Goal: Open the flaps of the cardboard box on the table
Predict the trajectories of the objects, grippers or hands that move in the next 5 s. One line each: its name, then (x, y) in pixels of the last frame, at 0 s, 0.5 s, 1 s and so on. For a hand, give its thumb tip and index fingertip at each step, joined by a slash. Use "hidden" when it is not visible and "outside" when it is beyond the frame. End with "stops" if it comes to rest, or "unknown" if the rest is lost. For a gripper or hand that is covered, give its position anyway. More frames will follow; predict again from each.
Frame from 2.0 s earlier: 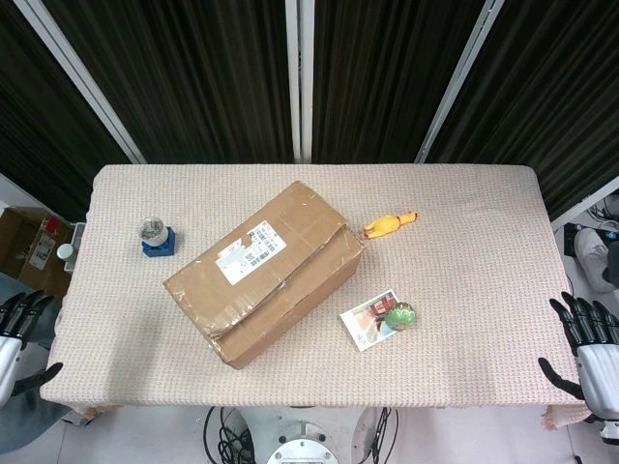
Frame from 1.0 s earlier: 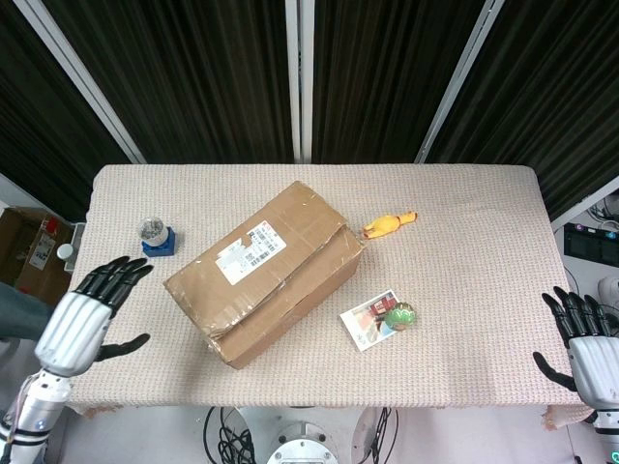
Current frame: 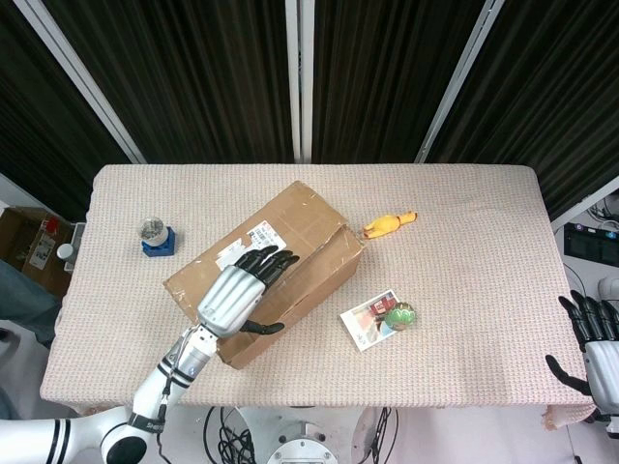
brown cardboard box: (264, 274) (264, 274) (264, 273) (264, 272) (266, 272) (263, 264) (257, 254) (255, 259) stops
left robot hand: (283, 326)/(299, 257) (271, 313)/(292, 252) (265, 307)/(287, 248) (256, 291)/(275, 239) (228, 267)/(238, 210) (198, 230)/(203, 177) (164, 226)/(159, 171) (102, 277)/(62, 212) (30, 340)/(7, 281) (9, 360)/(0, 299) outside
right robot hand: (546, 356)/(559, 297) (542, 356)/(555, 297) (541, 355)/(553, 296) (540, 354)/(552, 296) (539, 353)/(550, 295) (538, 352)/(548, 293) (527, 344)/(533, 287) (480, 312)/(466, 262) (370, 281)/(336, 245) (258, 287)/(226, 259) (230, 285)/(204, 260)

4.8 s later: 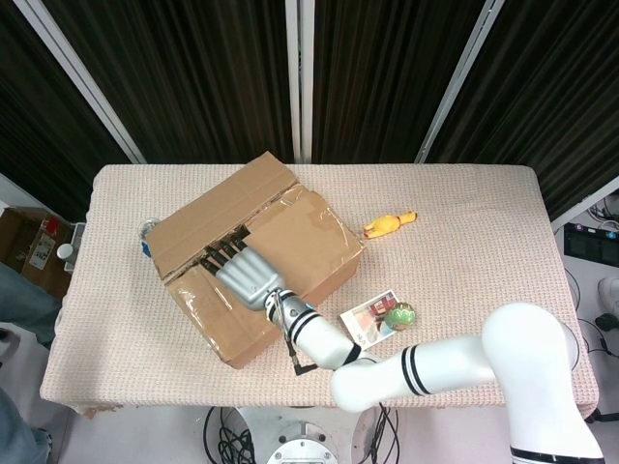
brown cardboard box: (255, 259) (255, 259) (256, 261) (256, 264) (263, 271) (269, 279) (274, 287) (274, 287) (274, 287) (275, 285) (279, 282)
right robot hand: (228, 286)/(201, 261) (232, 283)/(207, 258) (229, 283)/(205, 260) (228, 287)/(197, 254) (268, 291)/(231, 256) (304, 297)/(266, 265) (325, 306)/(292, 283) (302, 312)/(269, 289) (283, 314)/(257, 289) (286, 301)/(269, 278) (294, 278)/(282, 255)

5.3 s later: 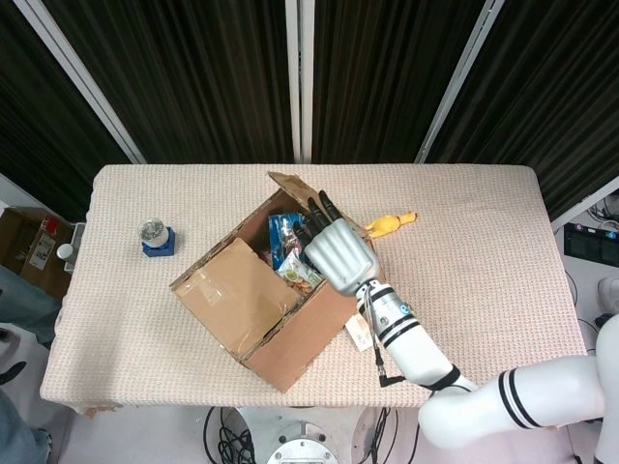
brown cardboard box: (279, 281) (287, 268) (283, 277) (280, 283) (280, 283) (280, 283) (279, 284) (277, 285) (275, 286) stops
left robot hand: (25, 362)/(0, 298) (28, 362)/(2, 298) (52, 344)/(37, 282) (136, 321)/(147, 266) (228, 317)/(255, 270) (260, 300)/(273, 265) (268, 283)/(270, 263) (264, 275)/(267, 262) (247, 267)/(252, 259) (201, 269)/(210, 260) (149, 292)/(158, 268)
right robot hand: (304, 259)/(294, 227) (364, 218)/(347, 178) (405, 205)/(386, 161) (467, 233)/(451, 178) (552, 307)/(551, 246) (609, 356)/(617, 300) outside (616, 349)/(617, 294) (609, 341)/(611, 284) (594, 341)/(591, 282) (582, 343)/(578, 287)

